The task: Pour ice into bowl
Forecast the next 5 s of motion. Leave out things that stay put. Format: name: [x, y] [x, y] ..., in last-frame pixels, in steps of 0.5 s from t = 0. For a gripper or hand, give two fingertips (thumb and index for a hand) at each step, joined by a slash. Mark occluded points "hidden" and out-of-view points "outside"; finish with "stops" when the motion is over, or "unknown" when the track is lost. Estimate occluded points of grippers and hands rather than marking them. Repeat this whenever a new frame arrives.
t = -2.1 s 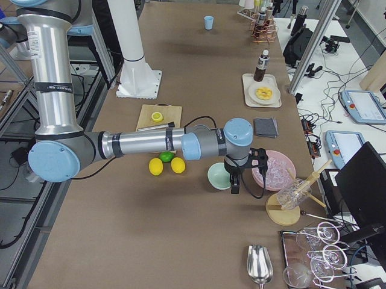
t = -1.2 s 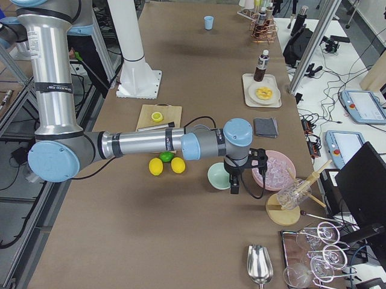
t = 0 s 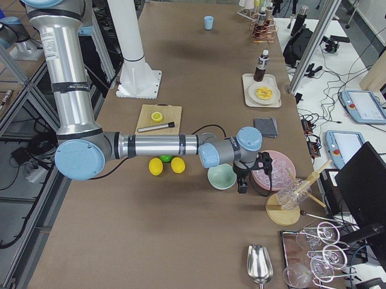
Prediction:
light green bowl: [222, 176] [222, 176] [222, 176] [222, 176] [222, 176] [219, 176] [227, 162] [237, 146] [239, 119] [241, 93] [239, 70]
robot's left gripper: outside outside outside/[220, 2] [207, 5]/[217, 8] [207, 11]/[218, 14] [205, 16]/[215, 19] [202, 19]/[211, 23] [200, 22]/[209, 26] [203, 22]/[214, 25] stops
robot's right gripper: [238, 172]/[240, 191] [240, 174]/[243, 192] [237, 175]/[241, 192] [229, 178]/[234, 195] [222, 185]/[226, 197] [222, 189]/[222, 190] [226, 180]/[226, 181] [241, 157]/[242, 158] [250, 125]/[250, 126] [249, 97]/[249, 98] [241, 74]/[241, 74]

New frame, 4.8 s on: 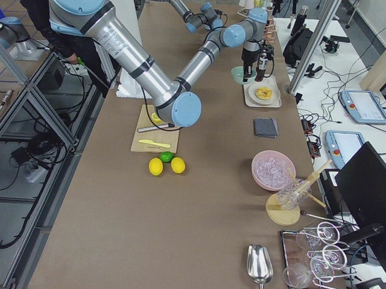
light green bowl: [242, 75] [233, 61] [224, 49] [217, 54] [211, 59] [207, 62] stops
robot's left gripper: [204, 24]/[214, 27] [204, 25]/[213, 27] [202, 27]/[212, 29] [201, 27]/[210, 29] [199, 25]/[209, 27] [198, 23]/[208, 25] [199, 23]/[208, 25] [201, 23]/[208, 24] [203, 22]/[210, 23] [208, 22]/[216, 24] [212, 30]/[220, 32]
robot's right gripper: [245, 81]/[245, 82] [234, 62]/[234, 63] [223, 52]/[223, 52] [215, 56]/[216, 56] [209, 65]/[209, 66] [209, 69]/[209, 69] [217, 62]/[218, 68] [236, 57]/[238, 65] [255, 73]/[259, 83] [264, 99]/[269, 111] [257, 131]/[261, 148]

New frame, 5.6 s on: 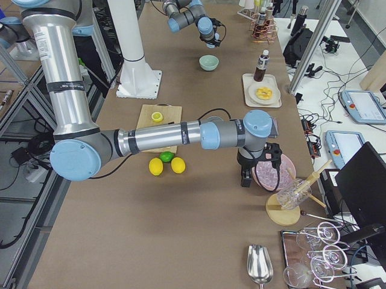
light blue cup: [212, 42] [211, 48] [210, 55] [210, 59] [209, 59] [208, 59] [207, 60] [207, 60] [210, 58] [212, 56] [215, 53]
robot's left gripper: [206, 44]/[214, 47] [204, 48]/[212, 51] [206, 57]/[214, 59] [208, 61]/[216, 61] [206, 63]/[214, 64] [202, 67]/[210, 67] [202, 68]/[211, 67] [203, 67]/[211, 65] [206, 65]/[215, 63] [209, 65]/[218, 62] [212, 63]/[221, 59]
robot's right gripper: [243, 164]/[243, 184] [234, 176]/[234, 197] [232, 177]/[232, 198] [231, 177]/[232, 198] [233, 176]/[233, 196] [233, 175]/[234, 195] [233, 174]/[234, 195] [233, 174]/[234, 194] [233, 173]/[234, 194] stops

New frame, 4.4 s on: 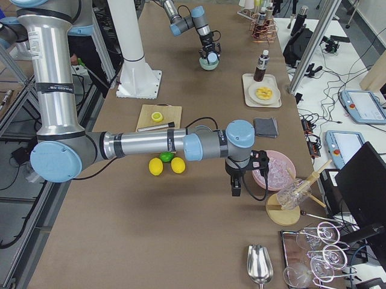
light blue cup: [212, 57] [215, 54] [224, 43] [229, 28] [232, 13] [222, 7] [213, 1] hidden hidden hidden hidden
robot's left gripper: [209, 65]/[217, 62] [212, 64]/[220, 60] [219, 53]/[228, 50] [227, 37]/[236, 35] [226, 19]/[235, 17] [218, 8]/[225, 7] [206, 4]/[214, 5] [199, 10]/[205, 12] [197, 12]/[204, 13] [199, 14]/[205, 15] [200, 16]/[207, 17]

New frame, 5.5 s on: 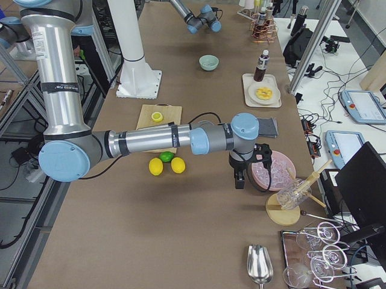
light green bowl: [209, 63] [209, 63] [209, 63] [209, 63] [209, 63] [209, 63] [209, 63] [209, 63] [210, 63] [213, 63] [221, 62]
human hand: [80, 52]/[78, 56] outside outside outside outside outside outside [75, 44]/[72, 48] stops
robot's left gripper: [201, 17]/[208, 18] [201, 19]/[209, 19] [201, 21]/[209, 22] [202, 23]/[211, 24] [202, 23]/[212, 24] [198, 23]/[208, 24] [199, 15]/[210, 19] outside/[223, 5] outside outside outside
robot's right gripper: [236, 167]/[238, 186] [237, 166]/[238, 186] [244, 131]/[244, 146] [232, 88]/[230, 99] [214, 66]/[212, 75] [202, 61]/[202, 69] [202, 63]/[202, 71] [205, 67]/[205, 72] [207, 71]/[207, 72] [212, 68]/[212, 68] [222, 68]/[222, 68]

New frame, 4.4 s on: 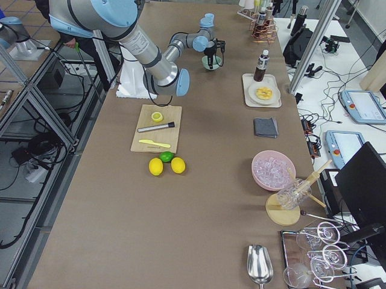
light green bowl: [212, 63] [220, 62] [226, 75] [229, 101] [229, 130] [229, 158] [224, 176] [220, 190] [219, 195] stops
robot's left gripper: outside outside outside outside outside/[223, 0] outside/[220, 1] outside/[217, 1] outside/[215, 1] stops
robot's right gripper: [211, 68]/[211, 69] [221, 67]/[221, 68] [228, 80]/[228, 81] [235, 108]/[235, 109] [237, 139]/[237, 140] [233, 170]/[233, 171] [227, 193]/[228, 193] [223, 203]/[224, 204] [223, 206]/[223, 208] [222, 202]/[226, 214] [228, 185]/[233, 204]

